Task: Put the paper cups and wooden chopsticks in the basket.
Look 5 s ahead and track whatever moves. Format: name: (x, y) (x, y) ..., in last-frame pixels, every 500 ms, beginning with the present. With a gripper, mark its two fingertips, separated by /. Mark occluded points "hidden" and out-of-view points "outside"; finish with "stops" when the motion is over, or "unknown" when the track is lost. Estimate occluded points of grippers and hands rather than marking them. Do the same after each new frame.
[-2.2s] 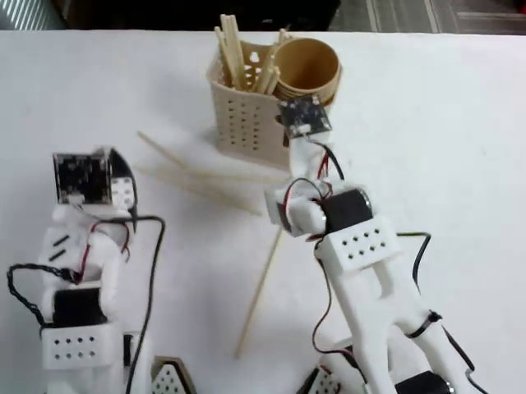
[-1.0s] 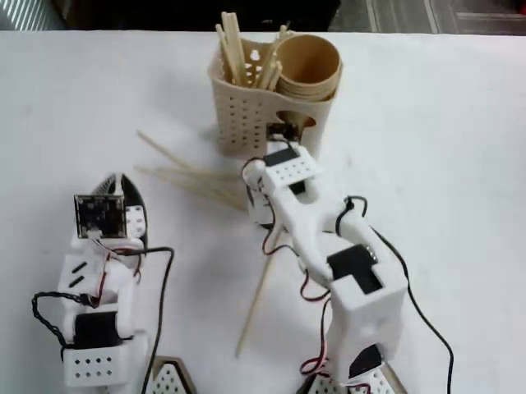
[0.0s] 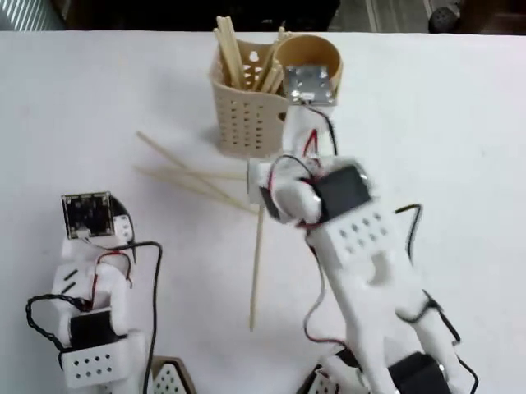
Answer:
wooden chopstick: (259, 244) (247, 123) (245, 56) hidden hidden hidden (229, 89) stops
wooden chopstick: (192, 172) (192, 172) (192, 172) (192, 172) hidden hidden hidden (189, 184) (183, 175) hidden hidden
wooden chopstick: (198, 191) (198, 191) (198, 191) (198, 191) (198, 191) (198, 191) (198, 191) (188, 191) (175, 178) hidden hidden
wooden chopstick: (230, 176) (230, 176) (230, 176) (230, 176) (230, 176) (230, 176) (230, 176) (228, 188) (220, 191) hidden hidden
left gripper: (100, 199)/(110, 196) (100, 199)/(110, 196) (105, 205)/(115, 204) (82, 206)/(92, 204) (76, 206)/(86, 203) stops
right gripper: (261, 170)/(271, 168) (243, 61)/(255, 61) (247, 19)/(259, 17) (221, 40)/(245, 31) (203, 91)/(227, 76) (188, 150)/(210, 129) (177, 197)/(196, 172) (184, 194)/(195, 179) (180, 182)/(187, 173) (185, 141)/(193, 133) (200, 83)/(209, 78)

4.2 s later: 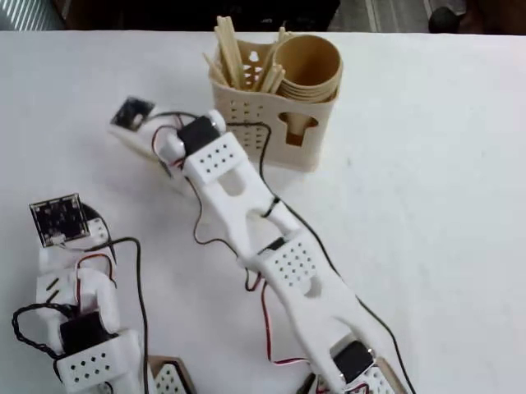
wooden chopstick: (178, 168) hidden hidden hidden (246, 48) (248, 34) (249, 34) (250, 38) (246, 48) stops
wooden chopstick: (171, 170) hidden hidden hidden (244, 45) (246, 34) (247, 34) (247, 38) (242, 48) stops
wooden chopstick: (215, 187) hidden hidden hidden (247, 59) (253, 47) (254, 46) hidden hidden hidden hidden
right gripper: (177, 175)/(184, 167) (191, 118)/(199, 111) (206, 60)/(215, 56) (220, 3)/(230, 0) (241, 7)/(251, 4) (244, 8)/(254, 6) (246, 12)/(255, 10) (245, 31)/(255, 28) (244, 51)/(263, 47) (246, 49)/(270, 45) (248, 49)/(273, 45)

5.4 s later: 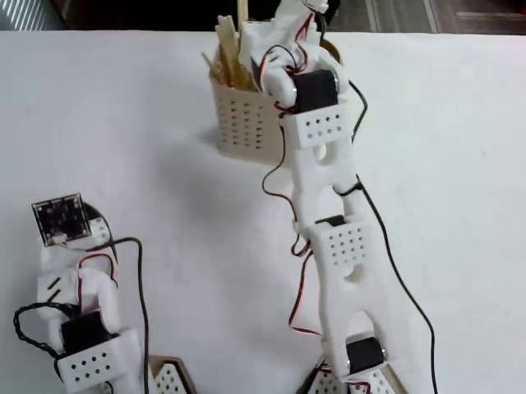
wooden chopstick: (229, 89) (229, 89) (224, 112) (228, 98) (232, 88) stops
wooden chopstick: (246, 48) (246, 48) (238, 59) (248, 52) (254, 48) stops
wooden chopstick: (242, 48) (242, 48) (236, 59) (245, 52) (250, 48) stops
beige plastic basket: (275, 103) (275, 103) (269, 117) (275, 108) (279, 104) stops
stack of brown paper cups: (306, 82) (306, 82) (301, 103) (306, 91) (310, 86) stops
left gripper: (75, 205)/(85, 203) (75, 204)/(85, 202) (75, 204)/(85, 202) (75, 204)/(85, 202) (72, 200)/(82, 198) (71, 180)/(81, 178) (85, 172)/(95, 171) (107, 181)/(117, 180) (121, 196)/(131, 196) (131, 217)/(141, 218) (138, 244)/(148, 245)
right gripper: (250, 38)/(275, 36) (250, 30)/(275, 31) (259, 51)/(281, 49) (262, 53)/(283, 50) (264, 31)/(282, 29) (287, 18)/(301, 17) (307, 69)/(319, 69) (315, 153)/(325, 153) (320, 201)/(329, 200) (322, 225)/(331, 224) (327, 254)/(336, 253)

